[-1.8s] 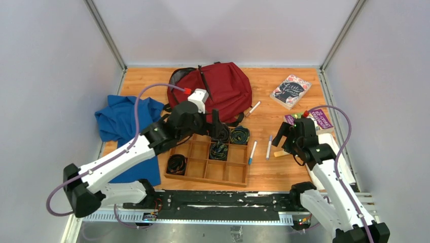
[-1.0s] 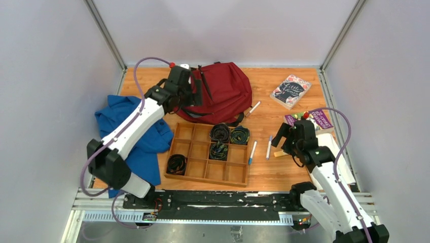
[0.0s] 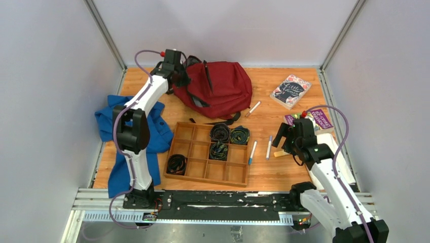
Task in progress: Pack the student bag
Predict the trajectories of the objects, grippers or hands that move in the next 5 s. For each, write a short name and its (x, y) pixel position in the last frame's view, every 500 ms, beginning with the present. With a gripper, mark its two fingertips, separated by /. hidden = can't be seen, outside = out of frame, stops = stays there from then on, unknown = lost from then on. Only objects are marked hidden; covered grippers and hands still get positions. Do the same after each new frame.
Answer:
red backpack: (213, 89) (213, 79) (210, 78) (205, 91) (202, 121) stops
robot's left gripper: (189, 82)/(189, 82) (191, 55)/(191, 55) (207, 58)/(207, 58) (210, 80)/(211, 80) (206, 91)/(220, 90) (212, 110)/(225, 118) (238, 114)/(246, 120) (230, 104)/(238, 108) (230, 117)/(240, 124) (236, 122)/(236, 122) (218, 89)/(218, 89)
robot's right gripper: (275, 141)/(293, 149) (273, 136)/(290, 144) (245, 100)/(258, 105) (223, 82)/(234, 88) (235, 87)/(248, 93) (260, 111)/(275, 115) (265, 125)/(280, 129) (264, 125)/(280, 130) (263, 125)/(278, 129) (262, 126)/(277, 131) (236, 129)/(249, 132)

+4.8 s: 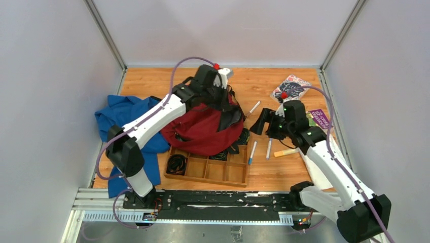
robot's left gripper: (231, 108)/(231, 108) (203, 77)/(203, 77) (196, 75)/(196, 75) (195, 82)/(195, 82) (194, 79)/(194, 79) (199, 77)/(199, 77) (202, 103)/(202, 103) (204, 113)/(204, 113) (194, 105)/(209, 103) (235, 61)/(251, 62) (255, 95)/(267, 91)
robot's right gripper: (251, 129)/(265, 132) (229, 123)/(242, 127) (224, 128)/(238, 131) (224, 145)/(226, 145) (246, 110)/(246, 110) (287, 100)/(299, 107) (287, 96)/(298, 104) (294, 99)/(294, 99) (295, 96)/(295, 96) (293, 93)/(293, 93) (291, 90)/(291, 90)

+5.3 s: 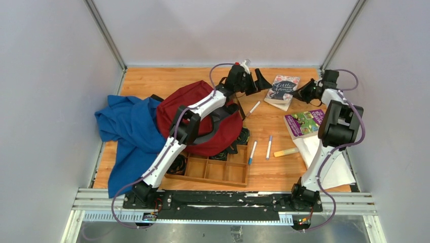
floral Little Women book: (282, 91) (282, 85) (279, 81) (276, 82) (279, 61) (271, 69) (268, 69) (268, 72) (267, 74) (255, 91) (239, 116)
robot's left gripper: (261, 91)/(272, 86) (261, 90)/(270, 84) (263, 93)/(270, 87) (265, 89)/(266, 87) (263, 71)/(265, 71) (250, 77)/(250, 77) (243, 80)/(244, 79) (242, 82)/(243, 82) (242, 83)/(242, 83) (222, 83)/(227, 86) (220, 96)/(226, 102)
robot's right gripper: (291, 94)/(291, 94) (292, 87)/(292, 87) (288, 84)/(288, 84) (283, 83)/(284, 90) (290, 67)/(294, 78) (278, 90)/(282, 93) (268, 97)/(271, 95) (268, 86)/(264, 86) (259, 84)/(256, 83) (252, 99)/(252, 98) (242, 129)/(241, 127)

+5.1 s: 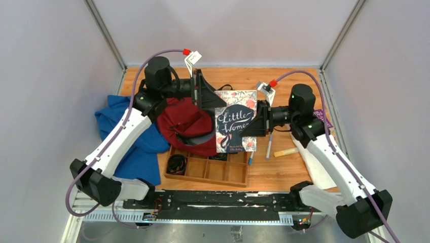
floral Little Women book: (236, 121) (225, 130) (226, 130) (224, 119) (222, 94) (224, 87) (227, 88) (249, 93) (265, 104) (265, 109) (258, 113)
robot's left gripper: (223, 97)/(226, 103) (224, 105)/(225, 111) (221, 114)/(224, 119) (223, 117)/(223, 118) (210, 86)/(212, 85) (211, 82)/(212, 81) (210, 83)/(211, 82) (208, 87)/(212, 83) (204, 112)/(220, 112) (205, 122)/(219, 123) (202, 105)/(202, 105)
robot's right gripper: (239, 134)/(238, 132) (230, 141)/(229, 139) (231, 141)/(230, 139) (231, 142)/(232, 132) (248, 124)/(254, 122) (242, 105)/(243, 107) (234, 95)/(232, 97) (238, 98)/(237, 99) (275, 108)/(276, 110) (272, 112)/(274, 114) (269, 115)/(270, 116)

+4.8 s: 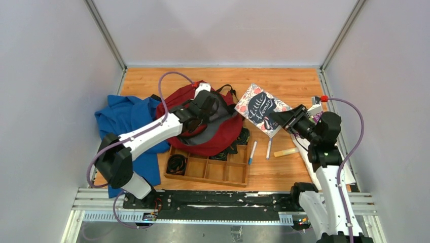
floral Little Women book: (263, 110) (249, 120) (235, 122) (223, 118) (210, 114) (207, 114) (205, 115) hidden hidden hidden hidden
robot's left gripper: (203, 115)/(203, 115) (204, 87)/(204, 87) (205, 92)/(205, 92) (208, 96)/(208, 96) (212, 98)/(212, 98) (209, 99)/(209, 99) (204, 98)/(204, 98) (202, 96)/(202, 96) (201, 109)/(215, 113) (175, 87)/(195, 92) (177, 96)/(197, 100)
robot's right gripper: (271, 114)/(272, 115) (257, 120)/(258, 121) (241, 132)/(242, 133) (235, 122)/(236, 125) (210, 111)/(211, 114) (201, 107)/(203, 110) (203, 109)/(212, 117) (218, 119)/(230, 125) (294, 116)/(307, 128) (297, 121)/(307, 134) (298, 122)/(307, 134)

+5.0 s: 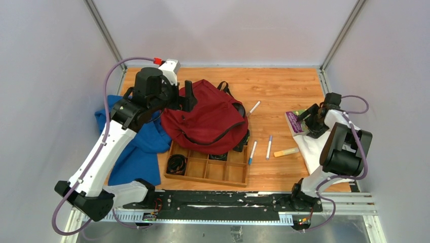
purple Treehouse book: (309, 121) (310, 117) (305, 109) (297, 109) (285, 111) (278, 113) (275, 111) (275, 112) (278, 107) (278, 99) (276, 93)
white cloth: (324, 158) (323, 154) (321, 147) stops
robot's left gripper: (177, 96)/(197, 100) (180, 94)/(199, 98) (181, 97)/(200, 101) (182, 97)/(201, 102) (185, 98)/(204, 101) (188, 99)/(206, 102) (188, 99)/(206, 102) (190, 101)/(207, 104) (202, 97)/(217, 97) (243, 95)/(257, 95) (259, 101)/(270, 97)
robot's right gripper: (298, 122)/(307, 134) (300, 119)/(308, 130) (303, 118)/(306, 120) (302, 116)/(302, 116) (293, 115)/(293, 115) (282, 118)/(292, 126) (280, 113)/(287, 118) (285, 113)/(285, 113) (288, 106)/(288, 106) (288, 101)/(288, 101) (288, 95)/(288, 95)

